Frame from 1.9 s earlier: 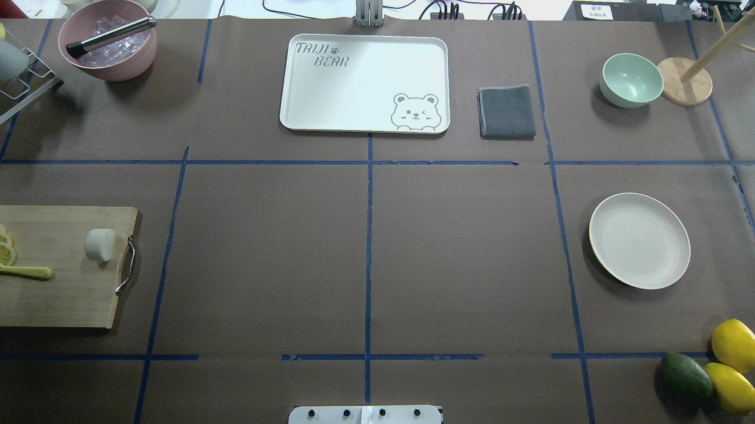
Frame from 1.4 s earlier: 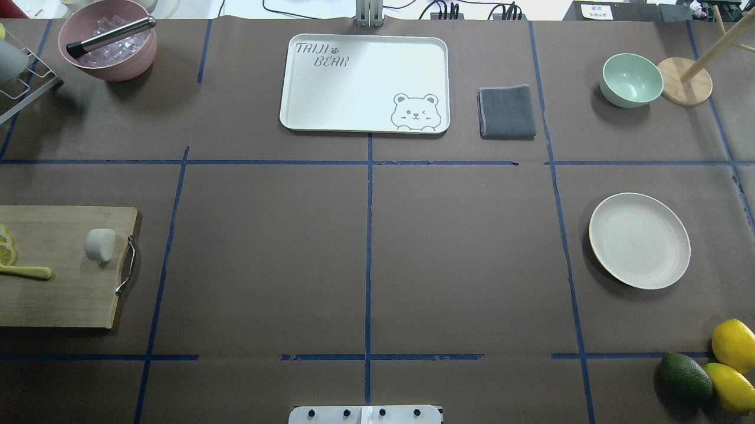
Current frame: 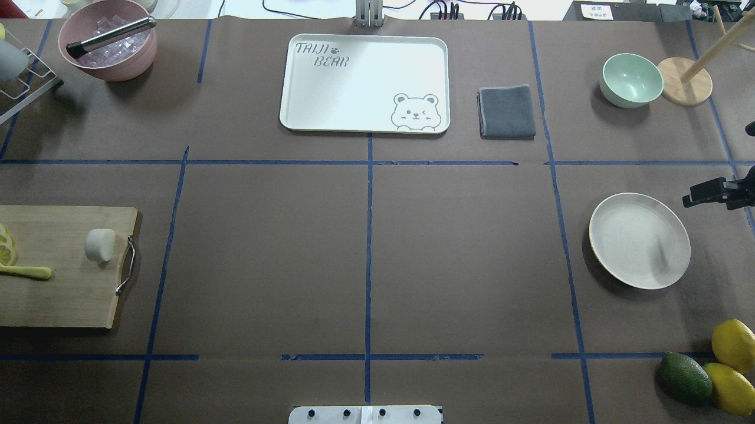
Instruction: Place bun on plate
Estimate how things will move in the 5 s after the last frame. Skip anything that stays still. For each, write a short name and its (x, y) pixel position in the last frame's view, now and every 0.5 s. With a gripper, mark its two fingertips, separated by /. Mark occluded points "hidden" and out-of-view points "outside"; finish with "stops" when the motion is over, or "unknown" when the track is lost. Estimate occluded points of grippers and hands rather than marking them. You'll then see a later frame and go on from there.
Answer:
round cream plate: (639, 240) (639, 240) (639, 240) (638, 241) (624, 241) (542, 229) (461, 217) (389, 222) (373, 242) stops
robot's right gripper: (687, 202)/(728, 204) (675, 228)/(715, 229) (670, 238)/(706, 238) (677, 242)/(690, 242) (676, 237)/(679, 237) (643, 204)/(645, 204) (532, 191)/(534, 192) (436, 229)/(438, 230) (421, 248)/(423, 249) (414, 248)/(426, 250) (417, 218)/(457, 228)

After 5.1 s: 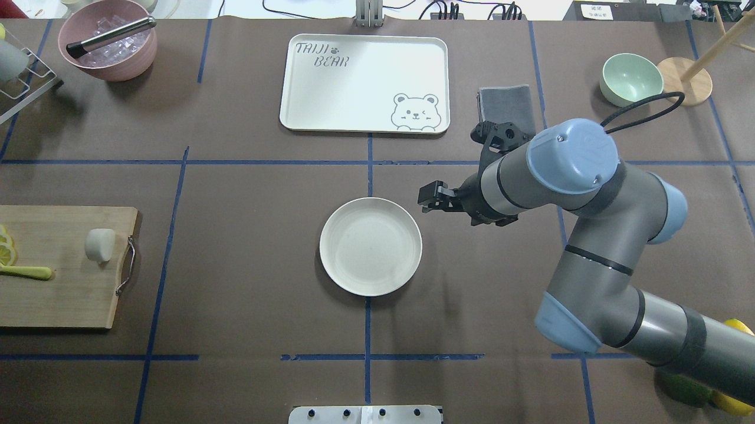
white steamed bun: (100, 244) (100, 244) (100, 244) (100, 244) (100, 244) (100, 244) (102, 244) (107, 239) (137, 230) (224, 230) (311, 230)
robot's left gripper: outside outside/(48, 197) (53, 241)/(100, 235) (79, 246)/(124, 242) (82, 246)/(125, 243) (82, 248)/(121, 245) (93, 248)/(114, 246) (99, 245)/(113, 244) (126, 224)/(141, 222) (214, 209)/(230, 207) (309, 229)/(324, 226)
robot's right gripper: (428, 208)/(472, 219) (490, 175)/(540, 177) (568, 146)/(618, 144) (634, 138)/(685, 132) (657, 141)/(709, 134) (659, 142)/(711, 135) (662, 145)/(714, 139) (667, 147)/(718, 141) (695, 145)/(746, 140) outside outside

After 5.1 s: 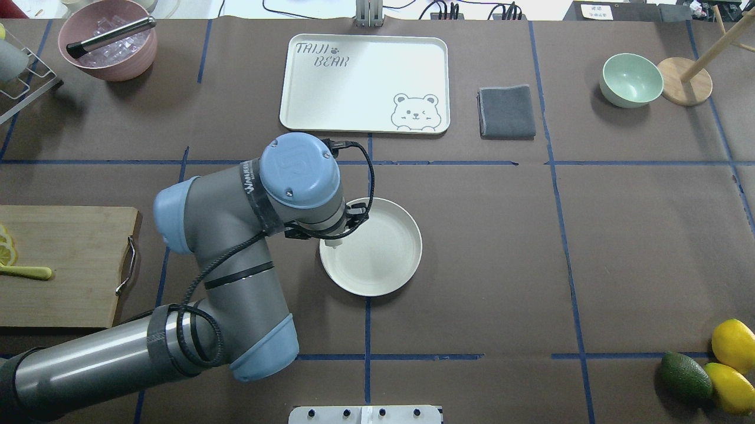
white steamed bun: (334, 230) hidden hidden (367, 250) stops
robot's left gripper: (324, 234)/(339, 231) (356, 248)/(370, 245) (363, 252)/(378, 249) (354, 254)/(382, 249) (336, 231)/(382, 226) (248, 183)/(297, 186) (117, 132)/(166, 144) outside/(4, 109) outside outside outside

